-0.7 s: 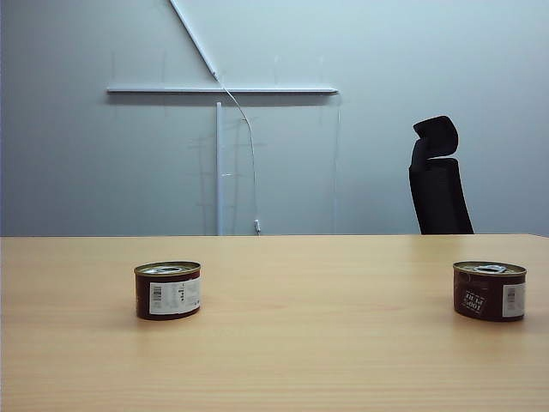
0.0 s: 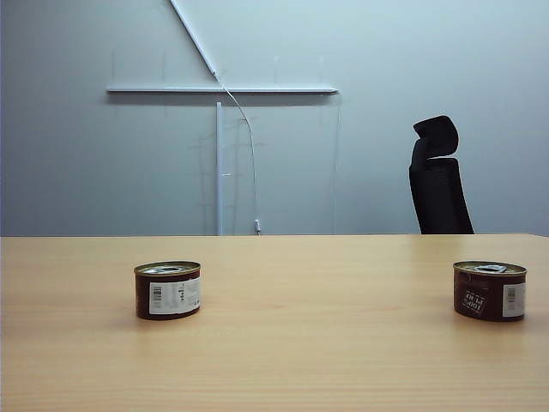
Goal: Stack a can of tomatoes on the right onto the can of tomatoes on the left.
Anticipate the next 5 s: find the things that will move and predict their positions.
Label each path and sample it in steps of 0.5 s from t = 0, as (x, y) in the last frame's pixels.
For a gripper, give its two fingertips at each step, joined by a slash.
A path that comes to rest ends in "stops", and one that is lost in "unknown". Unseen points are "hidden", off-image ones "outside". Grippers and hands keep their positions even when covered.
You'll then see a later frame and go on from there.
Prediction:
dark red tomato can: (489, 291) (489, 291) (489, 291) (489, 291) (489, 291) (449, 272) (332, 217) (192, 214) (174, 221) (173, 229) (171, 229)
robot's left gripper: outside (53, 195)/(53, 195) (54, 201)/(54, 201) (54, 202)/(54, 202) (54, 202)/(54, 202) (54, 202)/(54, 202) (48, 203)/(48, 203) (27, 204)/(27, 204) stops
robot's right gripper: outside outside outside (481, 236)/(547, 250) (456, 268)/(522, 252) (453, 311)/(517, 295) (320, 216)/(358, 226) (153, 219)/(198, 226) (143, 226)/(189, 231) (139, 232)/(185, 236) (137, 232)/(183, 236)

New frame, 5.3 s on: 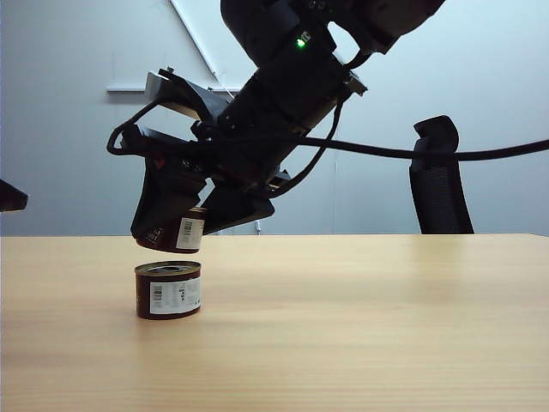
dark red tomato can: (171, 229) (169, 249) stops
robot's left gripper: (27, 204)/(27, 204) (27, 204)/(27, 204) (24, 201)/(24, 201) outside outside stops
robot's right gripper: (137, 232)/(184, 236) (129, 229)/(187, 234) (105, 105)/(177, 132) outside outside outside outside outside outside outside outside

